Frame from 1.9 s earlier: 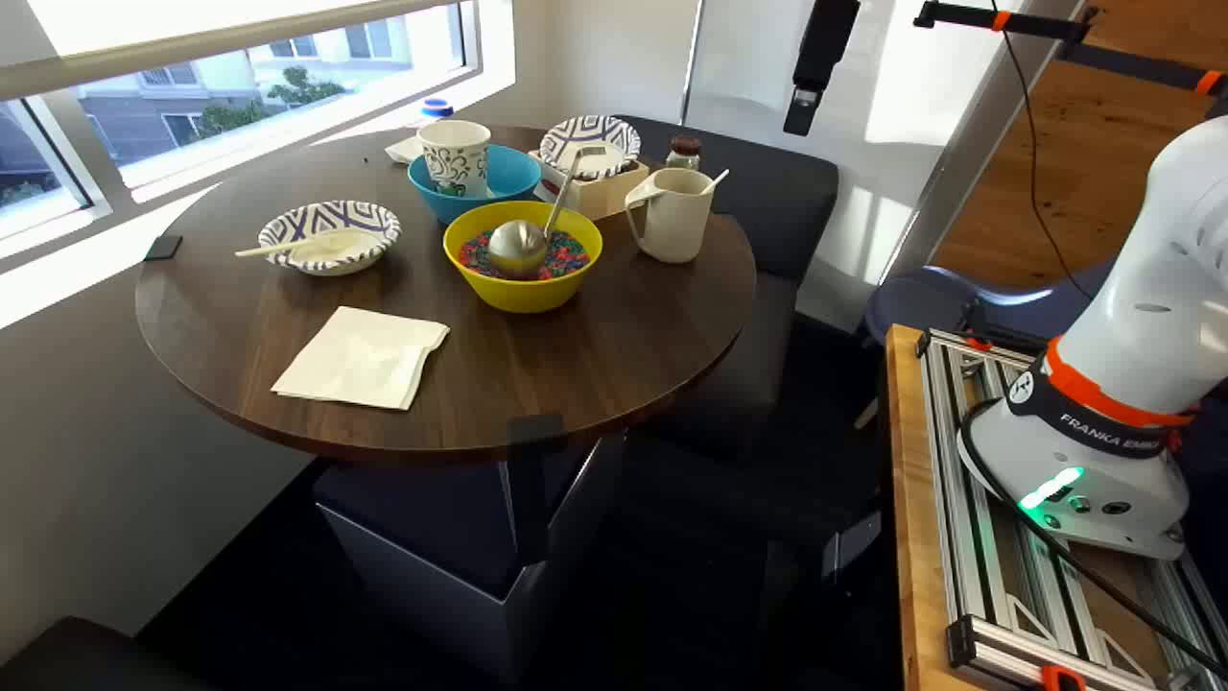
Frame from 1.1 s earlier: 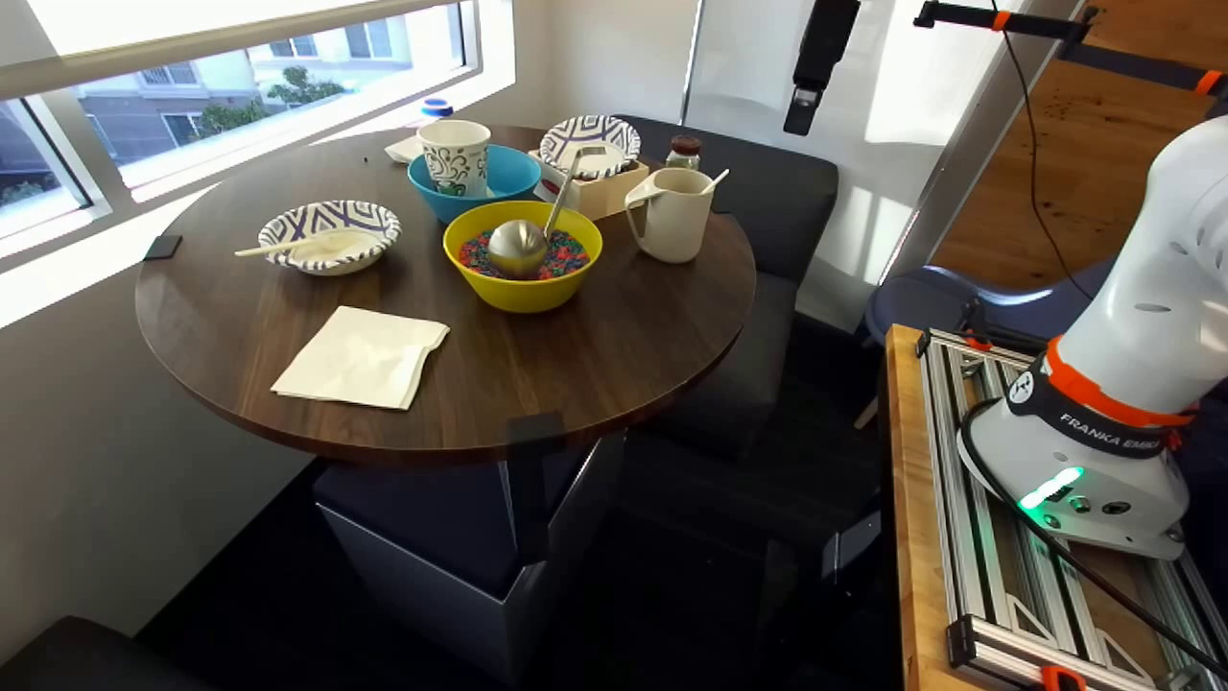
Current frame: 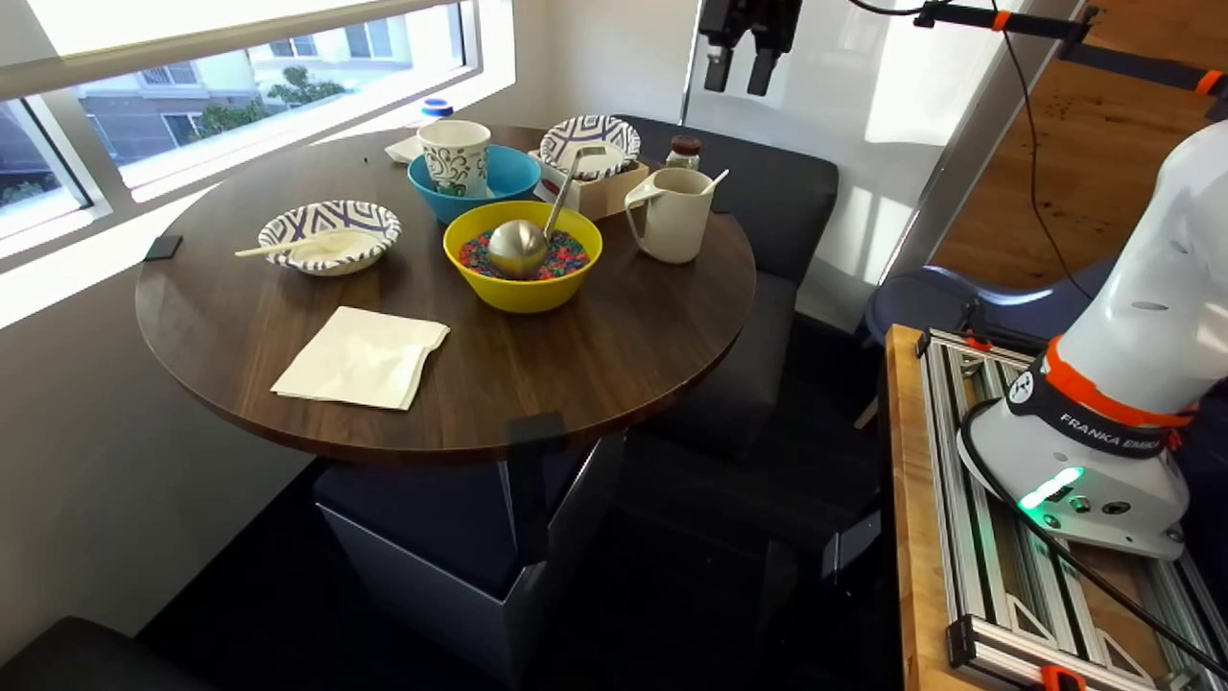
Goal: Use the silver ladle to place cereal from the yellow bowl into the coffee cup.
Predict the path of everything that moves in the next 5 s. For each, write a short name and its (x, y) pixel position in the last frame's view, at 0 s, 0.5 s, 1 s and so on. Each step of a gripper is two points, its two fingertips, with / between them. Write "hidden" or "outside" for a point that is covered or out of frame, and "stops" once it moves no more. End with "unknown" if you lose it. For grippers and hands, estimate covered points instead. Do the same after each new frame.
gripper: (755, 95)/(717, 93) (684, 106)/(619, 106) (635, 138)/(558, 139) (632, 144)/(555, 146) (613, 160)/(537, 168) (587, 189)/(517, 197) (555, 211)/(524, 215) (566, 222)/(543, 227) (564, 227)/(544, 233) (556, 233)/(544, 237) (547, 227)/(544, 228)

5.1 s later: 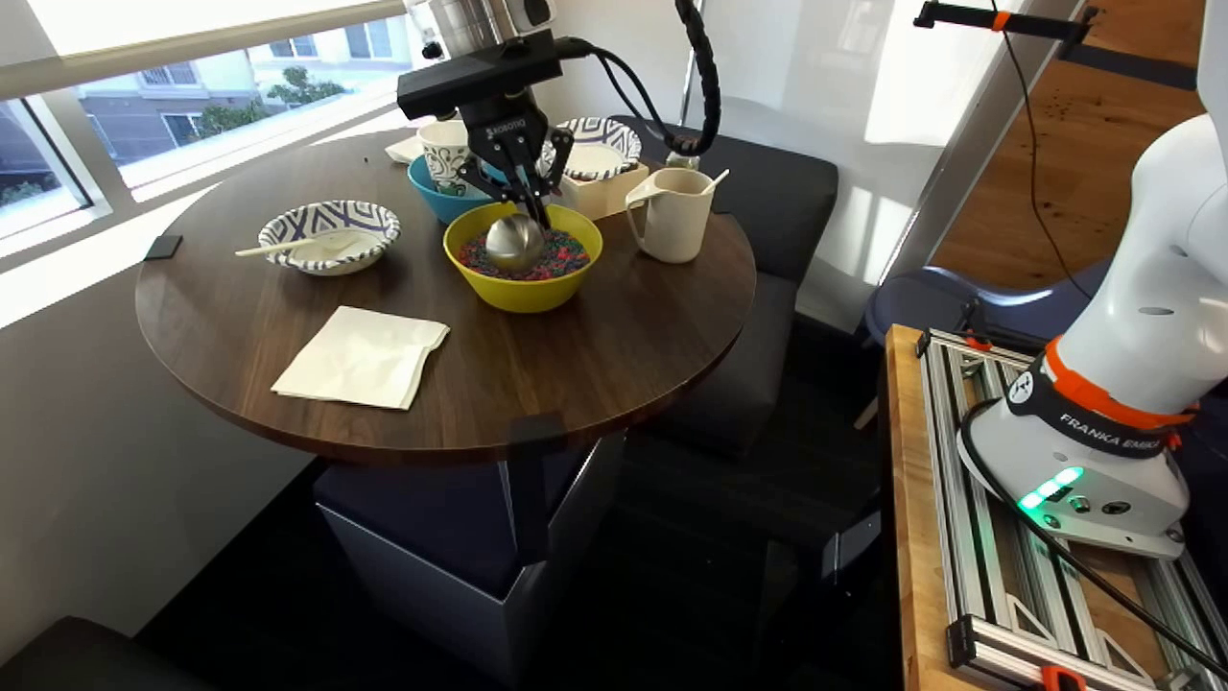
silver ladle: (530, 219) (541, 223) (553, 227) (561, 229) (561, 224) (548, 222) (536, 221) (533, 223) (531, 222) (521, 221) (517, 222)
gripper: (547, 226)/(544, 227) (574, 229)/(571, 230) (580, 237)/(577, 238) (582, 237)/(580, 237) (579, 221)/(577, 222) (569, 215)/(567, 215) (548, 214)/(546, 215) (548, 214)/(546, 214) (546, 212)/(544, 213) (533, 204)/(530, 205) (527, 200)/(524, 201)

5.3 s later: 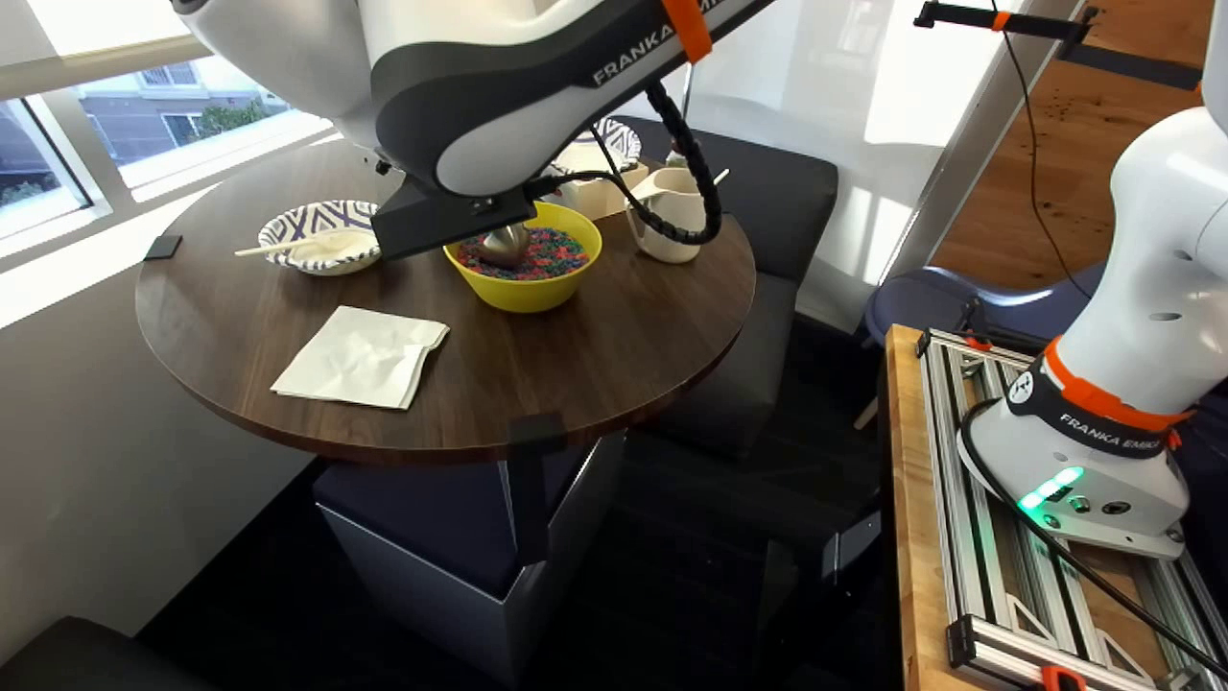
gripper: (522, 199)/(519, 200) (505, 198)/(502, 199) (500, 202)/(498, 202) (515, 207)/(512, 208) (534, 206)/(531, 206) (534, 187)/(531, 187) (558, 130)/(555, 129) (575, 49)/(572, 47) (574, 26)/(571, 25) outside (527, 7)/(524, 5)

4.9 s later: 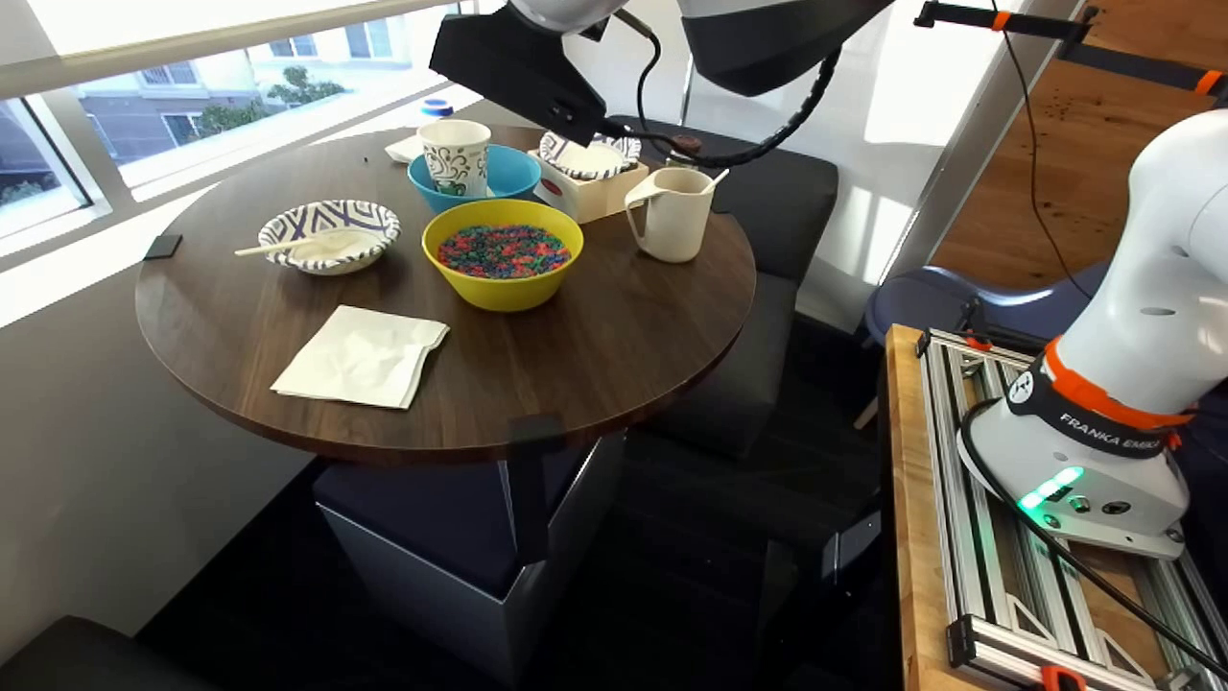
gripper: outside (522, 36)/(519, 34) (519, 58)/(516, 56) (512, 68)/(509, 66) (501, 77)/(498, 76) (504, 98)/(501, 96) (506, 104)/(504, 103) (501, 108)/(498, 107) (498, 116)/(495, 115) (507, 115)/(505, 114) (510, 103)/(508, 102)

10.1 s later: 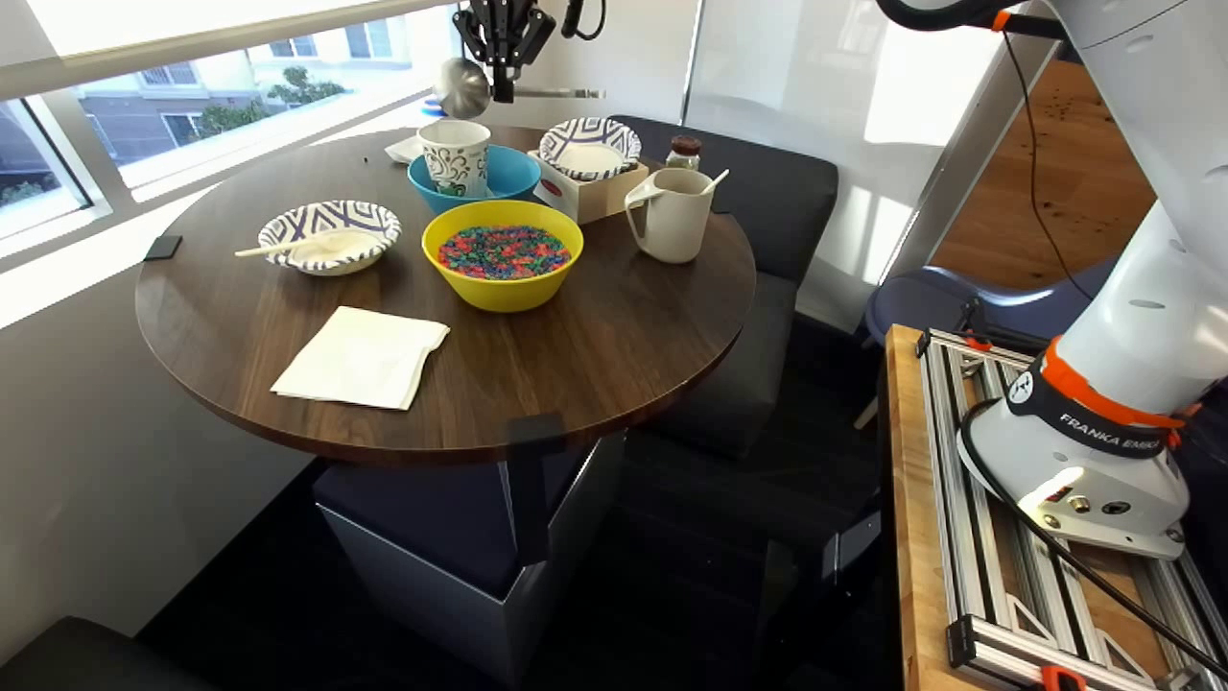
silver ladle: (499, 88) (494, 82) (489, 76) (481, 68) (458, 55) (428, 77) (405, 77) (422, 90) (438, 104) (441, 134) (445, 169)
gripper: (507, 104)/(505, 104) (501, 105)/(499, 105) (497, 109)/(495, 109) (490, 79)/(488, 79) (481, 65)/(478, 64) (459, 92)/(456, 93) (435, 83)/(431, 82) (457, 119)/(454, 118) (465, 123)/(462, 123) (463, 141)/(460, 141) (477, 190)/(474, 190)

